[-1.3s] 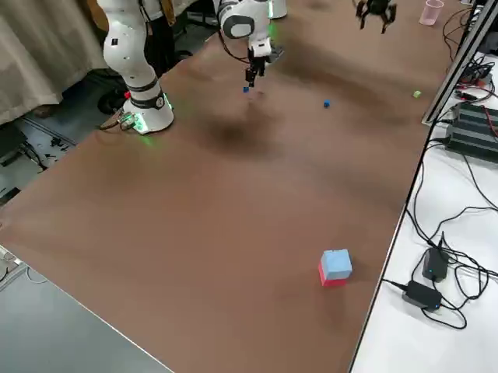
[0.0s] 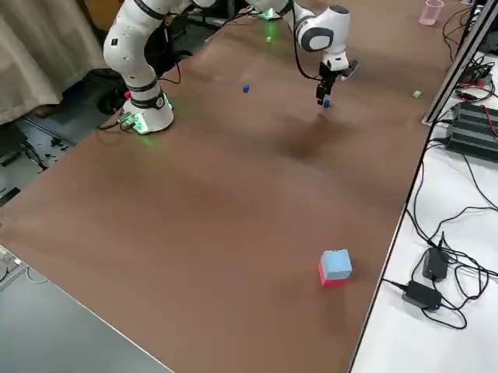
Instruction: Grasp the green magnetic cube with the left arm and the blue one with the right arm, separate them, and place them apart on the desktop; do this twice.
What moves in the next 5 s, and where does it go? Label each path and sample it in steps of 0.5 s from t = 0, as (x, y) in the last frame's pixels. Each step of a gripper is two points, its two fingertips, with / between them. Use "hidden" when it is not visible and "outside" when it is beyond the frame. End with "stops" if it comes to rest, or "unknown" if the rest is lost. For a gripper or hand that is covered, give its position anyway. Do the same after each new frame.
small blue cube: (327, 103) (327, 103) (327, 103) hidden (373, 110) (372, 116) (370, 124) (369, 131) stops
left gripper: (321, 104)/(328, 94) (324, 106)/(328, 99) (330, 108)/(333, 103) (348, 110)/(350, 105) (369, 113)/(371, 108) (373, 103)/(378, 94) (373, 89)/(381, 76) (373, 74)/(384, 58) (329, 70)/(341, 53) (274, 68)/(286, 51) (278, 85)/(292, 67)

